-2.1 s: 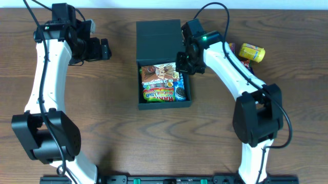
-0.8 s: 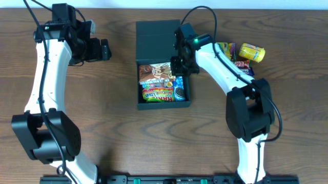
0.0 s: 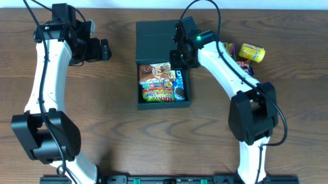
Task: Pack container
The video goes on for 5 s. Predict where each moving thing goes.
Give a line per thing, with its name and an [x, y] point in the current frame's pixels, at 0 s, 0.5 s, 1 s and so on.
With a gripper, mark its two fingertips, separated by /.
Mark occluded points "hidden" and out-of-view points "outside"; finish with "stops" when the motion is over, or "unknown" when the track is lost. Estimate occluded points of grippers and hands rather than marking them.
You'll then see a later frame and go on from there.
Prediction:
right gripper: [173, 66]/[173, 64] [172, 70]/[172, 67] [171, 68]/[171, 66] [188, 59]/[187, 56] [205, 50]/[203, 47] [222, 41]/[220, 37] [219, 38]/[217, 33] [218, 37]/[216, 32] [218, 28]/[216, 24] [213, 24]/[211, 19] [217, 15]/[215, 9]

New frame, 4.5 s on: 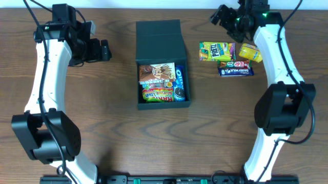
green Pretz box: [217, 52] [217, 52] [217, 52] [217, 52] [217, 52] [217, 52] [217, 54] [216, 58] [211, 66] [209, 68] [209, 68]
red and green KitKat bar: [234, 64] [234, 64] [234, 64] [234, 64] [234, 64] [234, 65] [234, 67] [233, 73] [233, 77] stops
blue Dairy Milk bar: [236, 72] [236, 72] [236, 72] [236, 72] [236, 72] [236, 72] [237, 74] [238, 80] [240, 83] stops
right gripper: [213, 24]/[211, 19] [217, 15]/[215, 9] [220, 14]/[217, 7] [218, 22]/[215, 16] [217, 30]/[214, 25] [216, 35]/[213, 30] [214, 33]/[212, 29] [214, 39]/[211, 35] [208, 49]/[205, 45] [209, 47]/[208, 38] [211, 54]/[215, 40]

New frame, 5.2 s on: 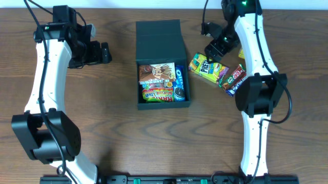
green Pretz box: [209, 68] [209, 68] [209, 68] [209, 68] [209, 68] [210, 66] [205, 57] [189, 47] [161, 69] [157, 85] [156, 86]
left gripper: [111, 59]/[111, 56] [111, 59]/[111, 56] [111, 59]/[111, 56] [111, 59]/[111, 56] [111, 59]/[111, 56] [111, 59]/[111, 56] [111, 59]/[111, 56] [110, 59]/[110, 57] [101, 57]/[101, 55] [95, 55]/[95, 53] [94, 54]/[94, 52]
right gripper: [209, 61]/[216, 47] [201, 72]/[211, 55] [202, 72]/[211, 55] [201, 76]/[211, 59] [201, 74]/[210, 58] [202, 70]/[210, 57] [198, 62]/[207, 48] [183, 53]/[192, 39] [156, 74]/[163, 60] [151, 86]/[159, 74] [148, 90]/[156, 76]

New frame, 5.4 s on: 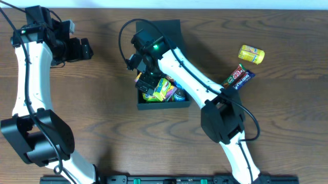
green Pretz box: [156, 86] [156, 86] [157, 85] [157, 81] [156, 76] [155, 72] [160, 67] [163, 62] [165, 62] [165, 68] [160, 78]
left gripper: [93, 54]/[93, 51] [93, 54]/[93, 51] [93, 54]/[93, 51] [93, 54]/[93, 51] [93, 54]/[93, 51] [94, 54]/[94, 51] [95, 54]/[95, 52] [95, 54]/[95, 51] [104, 49]/[104, 47] [146, 39]/[146, 36] [155, 44]/[155, 42]
right gripper: [146, 93]/[155, 77] [147, 92]/[155, 77] [148, 91]/[155, 76] [151, 88]/[155, 72] [153, 84]/[154, 68] [152, 80]/[153, 64] [151, 72]/[156, 59] [151, 69]/[157, 55] [173, 58]/[171, 44] [199, 41]/[197, 37] [198, 47]/[197, 44]

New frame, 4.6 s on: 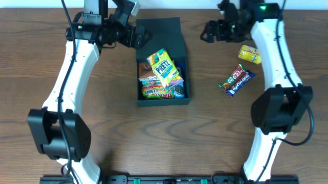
green Pretz box: [165, 69] [159, 80] [159, 80] [159, 80] [158, 80] [158, 80] [158, 80] [157, 82] [155, 83] stops
left gripper: [151, 37]/[152, 35] [155, 45]/[155, 43] [150, 45]/[150, 43] [144, 44]/[144, 42] [139, 43]/[139, 41] [140, 43]/[140, 41] [140, 43]/[140, 41] [140, 43]/[140, 41] [140, 43]/[140, 41] [138, 44]/[138, 42] [136, 44]/[136, 42]
right gripper: [202, 39]/[200, 36] [198, 48]/[197, 45] [188, 62]/[187, 60] [178, 77]/[176, 74] [170, 90]/[168, 87] [170, 91]/[168, 89] [168, 94]/[166, 92] [169, 93]/[167, 91] [170, 93]/[168, 90] [166, 91]/[164, 89] [163, 90]/[160, 88]

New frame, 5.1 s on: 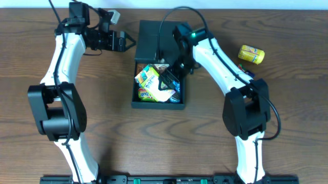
green Pretz box: [155, 83] [155, 83] [154, 83] [153, 84] [153, 83] [153, 80] [154, 75] [152, 71] stops
left gripper: [136, 44]/[136, 42] [113, 41]/[113, 39] [102, 39]/[102, 37] [102, 39]/[102, 37] [102, 39]/[102, 37] [103, 40]/[103, 38] [103, 42]/[103, 40] [104, 43]/[104, 41] [104, 43]/[104, 41] [104, 44]/[104, 42] [114, 47]/[114, 45]
right gripper: [162, 90]/[159, 88] [150, 88]/[143, 80] [143, 94]/[140, 82] [143, 98]/[145, 81] [145, 95]/[152, 78] [148, 89]/[154, 73] [152, 83]/[155, 68] [150, 80]/[153, 64] [151, 82]/[154, 66] [152, 82]/[154, 65] [185, 66]/[186, 55]

